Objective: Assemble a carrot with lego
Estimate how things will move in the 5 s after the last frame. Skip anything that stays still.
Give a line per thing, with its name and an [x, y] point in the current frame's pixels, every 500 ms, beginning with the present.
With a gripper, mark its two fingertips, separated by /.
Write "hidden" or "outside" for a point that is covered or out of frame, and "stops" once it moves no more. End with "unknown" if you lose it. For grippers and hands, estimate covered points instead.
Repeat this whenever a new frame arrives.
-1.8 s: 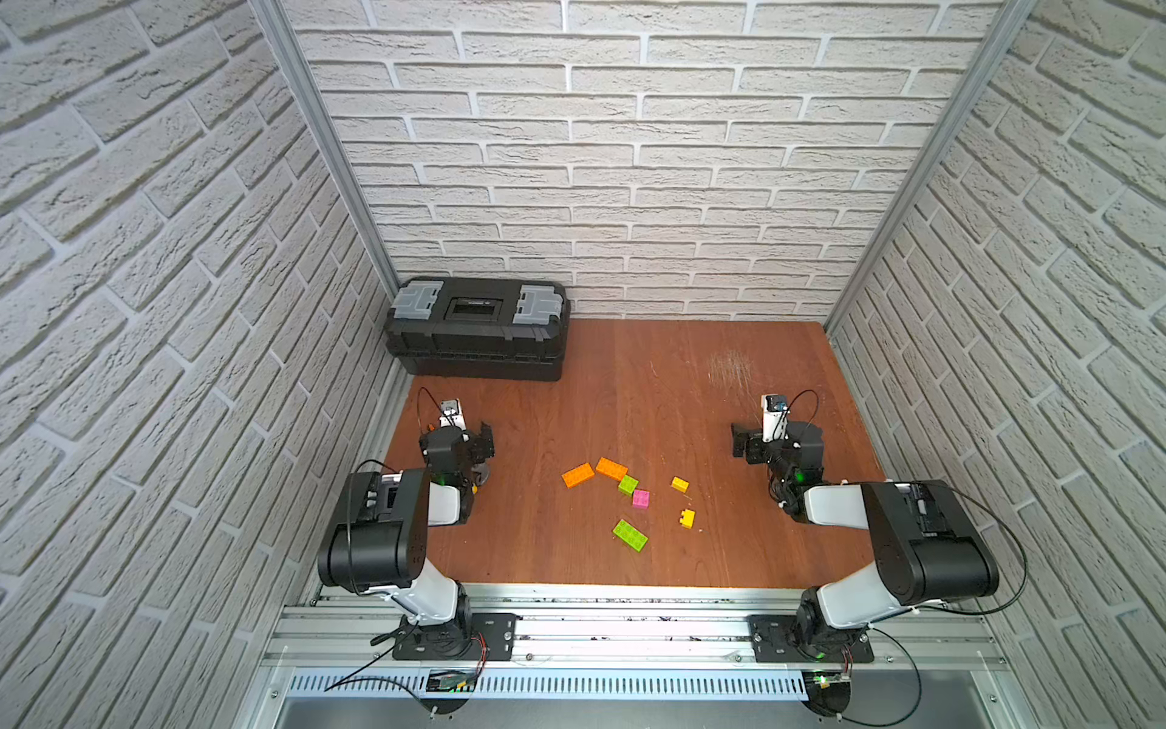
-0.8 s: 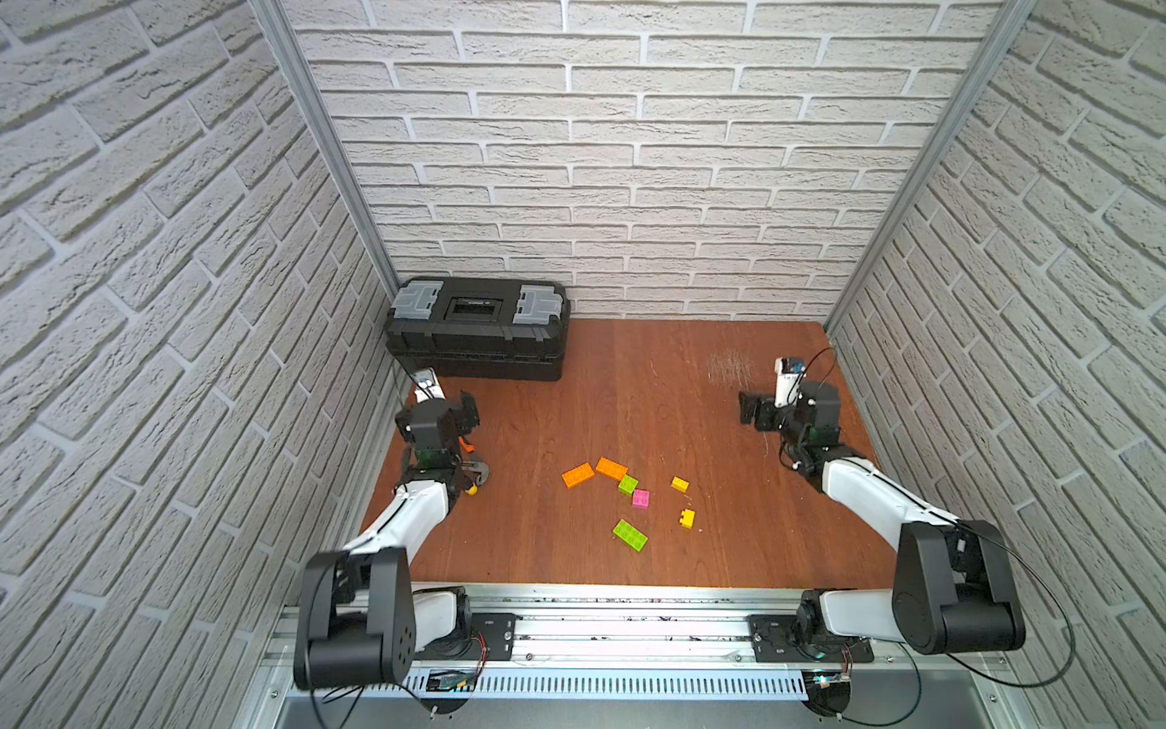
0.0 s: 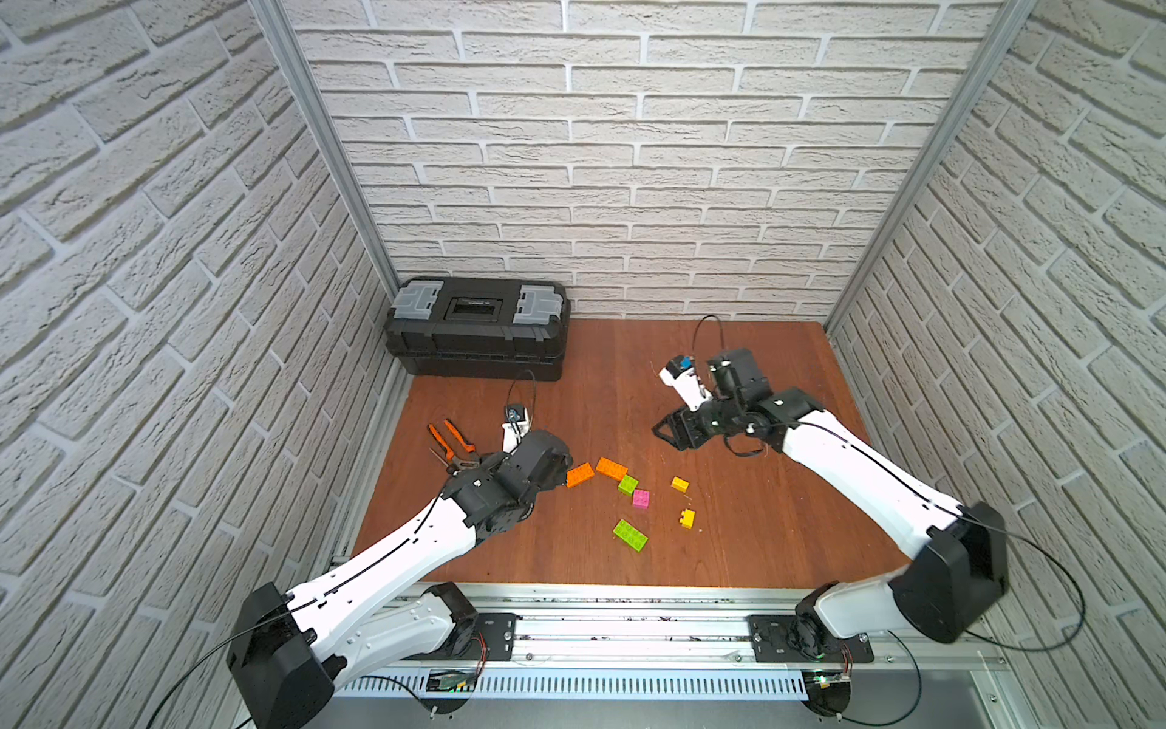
long orange lego brick: [610, 468] [610, 468] [612, 468] [612, 468] [612, 468] hidden hidden [627, 448] hidden hidden [629, 488]
robot's left gripper: [502, 457]/[552, 450] [493, 489]/[540, 474] [498, 502]/[545, 489] [499, 508]/[545, 495] stops
robot's right gripper: [656, 432]/[676, 418] [606, 461]/[625, 442] [600, 469]/[616, 450] [605, 472]/[618, 456] [605, 476]/[617, 459] [608, 474]/[620, 458] [612, 470]/[619, 460] [622, 458]/[630, 447] [634, 480]/[641, 470] [640, 493]/[648, 483] [629, 493]/[636, 483]

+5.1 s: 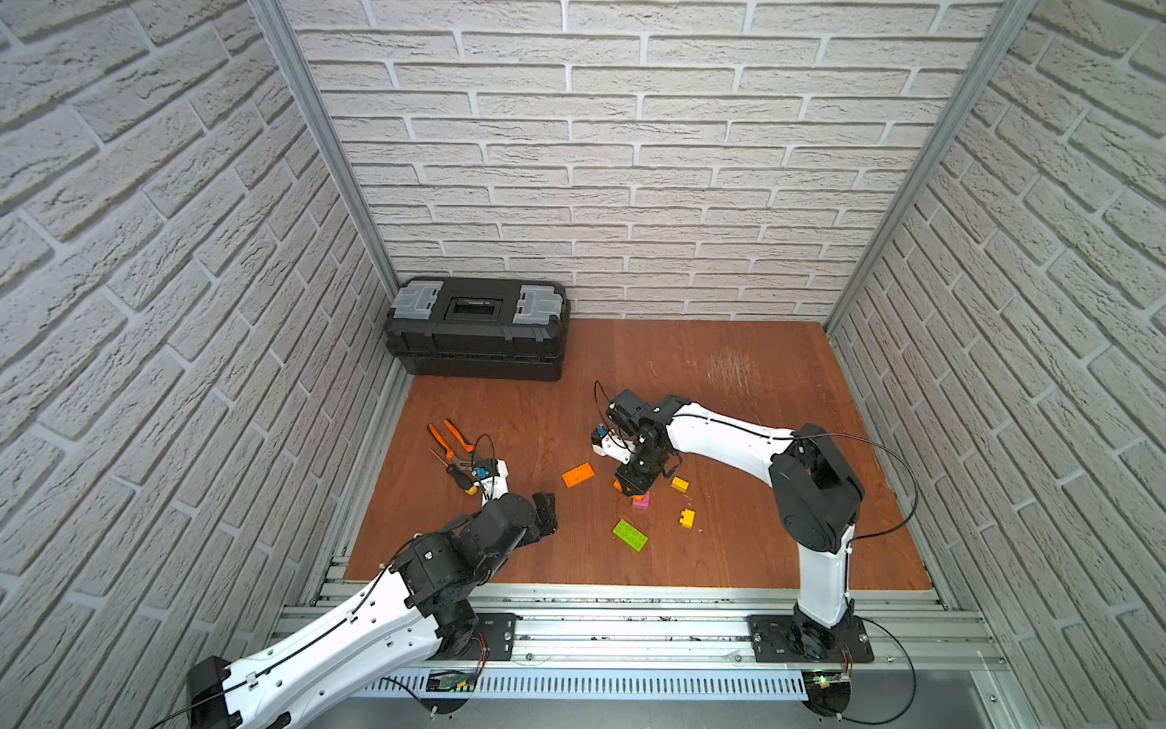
long orange lego brick: [629, 488] [615, 477] [622, 444] [648, 490] [642, 491] stops
robot's right gripper: [627, 493]/[634, 483] [608, 479]/[615, 470] [620, 445]/[628, 436] [648, 504]/[652, 491] [637, 492]/[638, 478] [639, 498]/[640, 484] stops

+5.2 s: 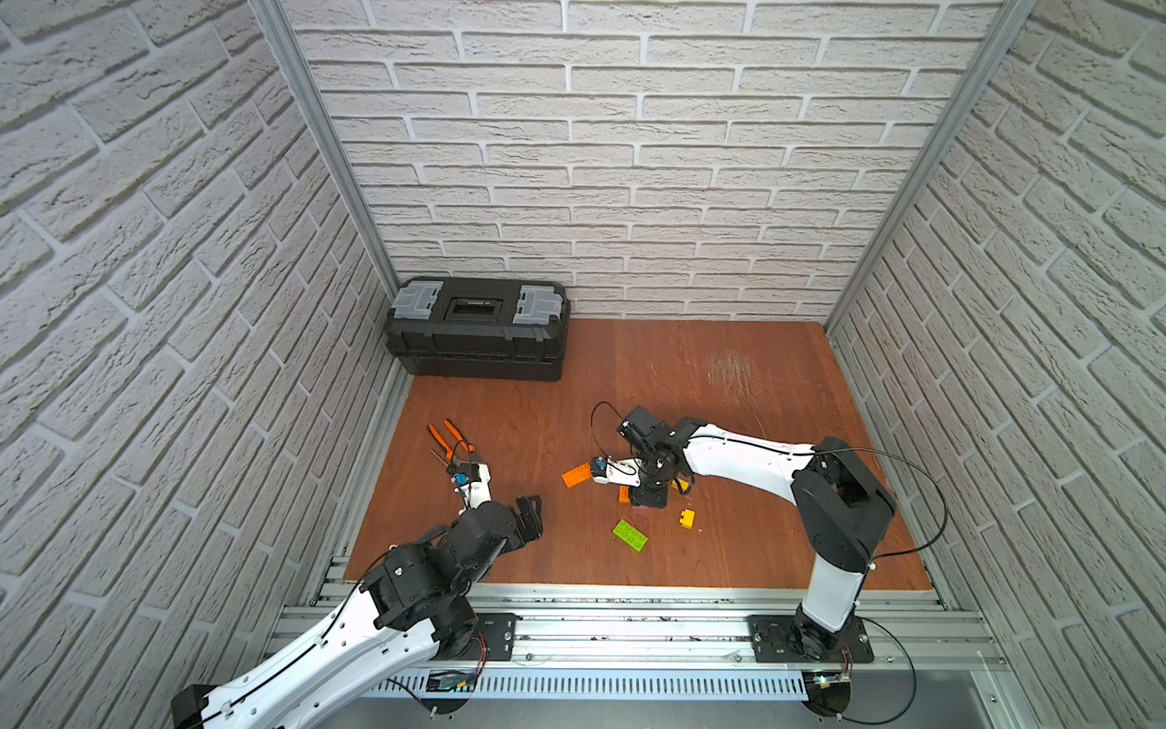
long orange lego brick: [634, 496] [637, 496] [639, 496] [639, 496] [637, 496] [637, 496] [644, 497] [651, 498] [656, 501] stops
robot's right gripper: [635, 503]/[636, 490] [636, 502]/[638, 488] [642, 502]/[643, 488] [642, 502]/[643, 489] [638, 503]/[640, 490] [640, 502]/[642, 489] [647, 502]/[649, 489] [654, 506]/[656, 493] [657, 508]/[660, 495] [655, 508]/[659, 496] [657, 500]/[665, 477]

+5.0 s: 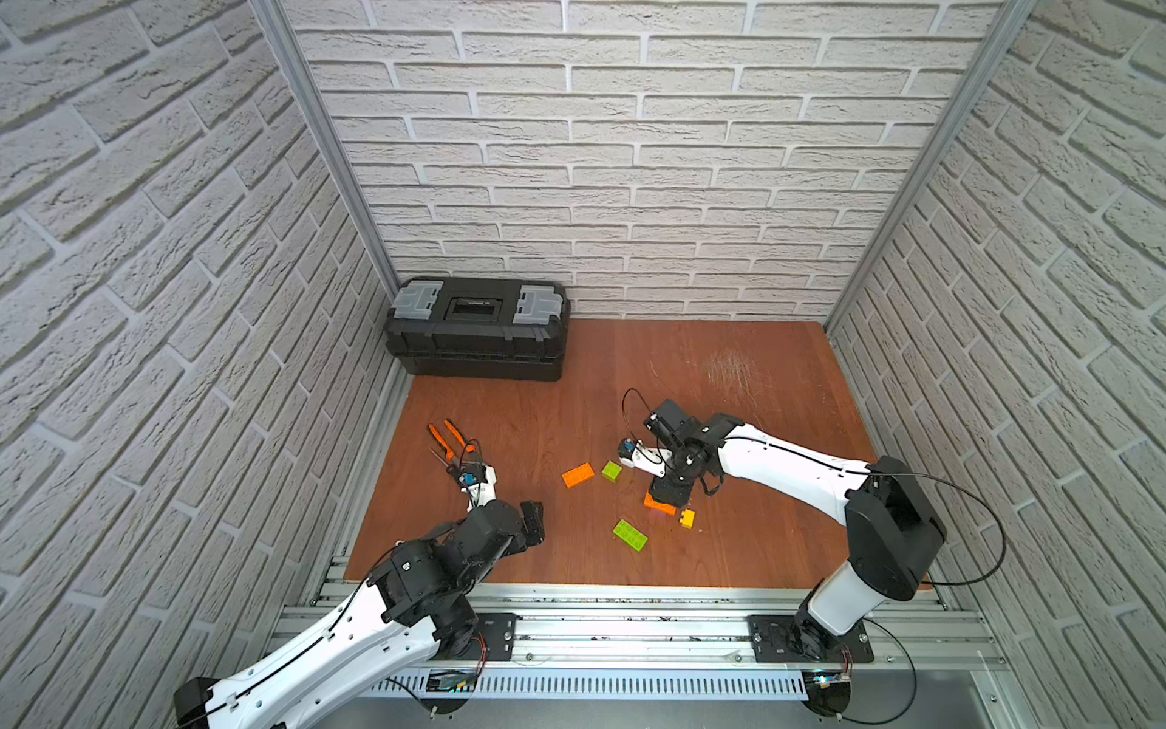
long green lego brick: [630, 534] [630, 534] hidden hidden hidden hidden hidden [669, 498] hidden hidden hidden
robot's right gripper: [657, 500]/[665, 477] [646, 491]/[658, 479] [622, 551]/[639, 528] [620, 544]/[636, 523] [624, 542]/[634, 527] [628, 530]/[636, 519] [669, 485]/[674, 473] [669, 501]/[672, 489] [663, 507]/[666, 495] stops

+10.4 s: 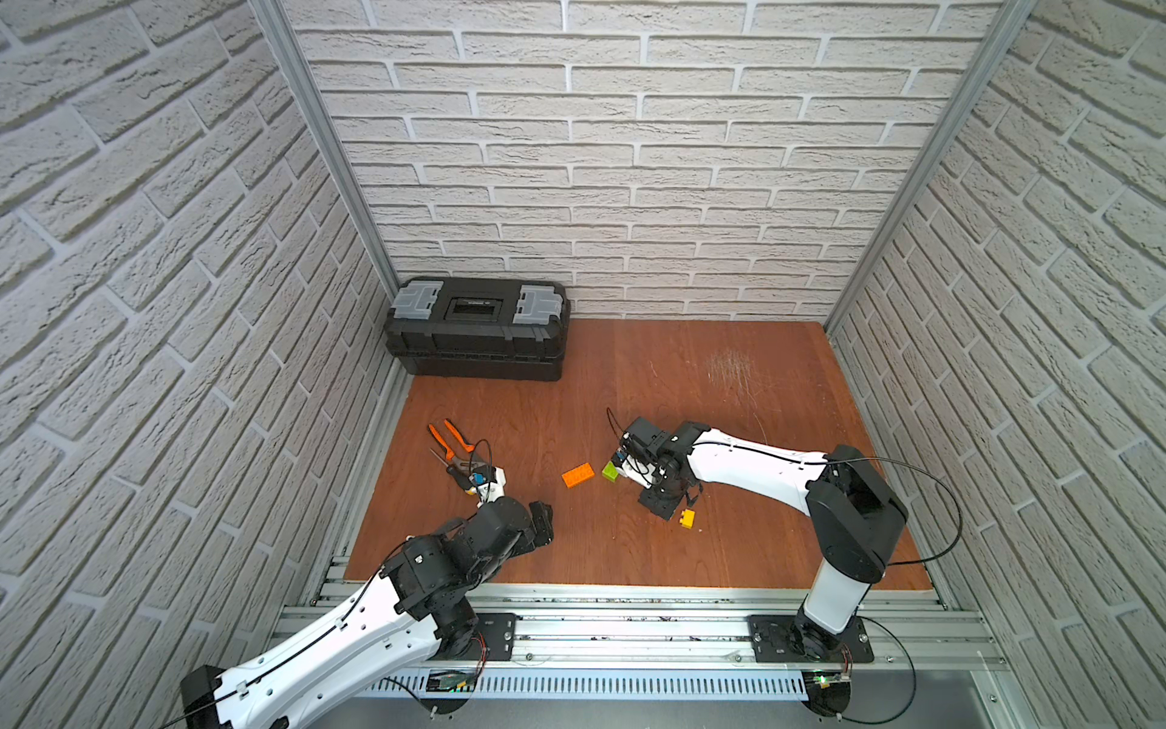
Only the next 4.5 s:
robot's right gripper: [654, 512]/[666, 493] [652, 491]/[667, 470] [661, 492]/[667, 486] [661, 499]/[665, 496] [658, 502]/[661, 499] [655, 501]/[669, 489] [629, 454]/[646, 441] [612, 480]/[629, 464] [603, 482]/[621, 463] [603, 480]/[619, 461]

